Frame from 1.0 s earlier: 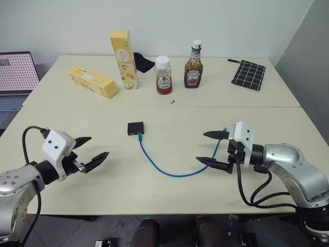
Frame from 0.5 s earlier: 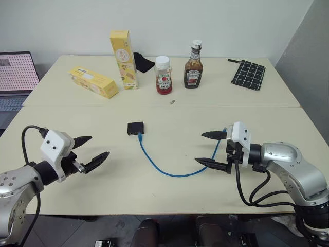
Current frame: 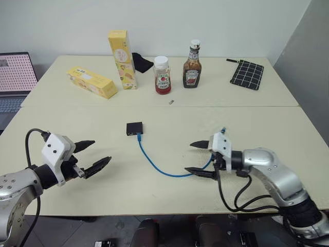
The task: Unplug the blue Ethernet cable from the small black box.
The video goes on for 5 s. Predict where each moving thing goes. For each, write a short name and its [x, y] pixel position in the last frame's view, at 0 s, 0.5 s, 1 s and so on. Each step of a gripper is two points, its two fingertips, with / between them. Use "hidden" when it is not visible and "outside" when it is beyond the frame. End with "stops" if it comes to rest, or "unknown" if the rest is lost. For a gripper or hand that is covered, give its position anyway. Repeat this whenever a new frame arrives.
small black box: [136, 129] [138, 131] [140, 134] [151, 143] [163, 147] [163, 147] [165, 146] [164, 143] [157, 143] [154, 144] [154, 146]
blue Ethernet cable: [182, 155] [187, 152] [192, 147] [206, 143] [216, 140] [216, 140] [217, 140] [217, 136] [212, 131] stops
left gripper: [95, 142]/[112, 157] [98, 144]/[112, 161] [102, 147]/[114, 166] [108, 150]/[117, 172] [116, 153]/[124, 175] [118, 154]/[126, 176] [120, 152]/[129, 173] [131, 144]/[141, 159] [149, 140]/[156, 150] [157, 143]/[159, 148] [157, 145]/[159, 150]
right gripper: [190, 145]/[185, 168] [185, 150]/[181, 166] [189, 155]/[187, 163] [204, 158]/[203, 161] [212, 155]/[211, 163] [183, 147]/[180, 160] [178, 145]/[175, 151] [178, 138]/[177, 142] [171, 133]/[171, 138] [168, 134]/[169, 138] [173, 137]/[176, 154]

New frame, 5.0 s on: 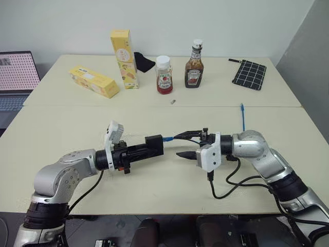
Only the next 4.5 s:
small black box: [154, 146] [160, 149] [160, 152] [159, 154] [158, 156] [151, 153] [141, 137] [121, 120] [114, 121] [113, 122]
blue Ethernet cable: [210, 133] [212, 134] [212, 135] [211, 136] [213, 137] [224, 137] [228, 132] stops
left gripper: [157, 145]/[159, 150] [162, 149]/[163, 155] [162, 151]/[163, 157] [161, 153]/[163, 159] [159, 155]/[161, 161] [154, 152]/[155, 158] [142, 136]/[145, 141] [120, 119]/[126, 122] [111, 120]/[120, 124] [102, 137]/[115, 141]
right gripper: [173, 137]/[176, 154] [174, 135]/[170, 152] [172, 138]/[168, 154] [171, 145]/[168, 153] [174, 149]/[173, 153] [189, 137]/[187, 140] [188, 120]/[185, 127] [172, 124]/[168, 141] [167, 128]/[163, 147] [177, 131]/[172, 149]

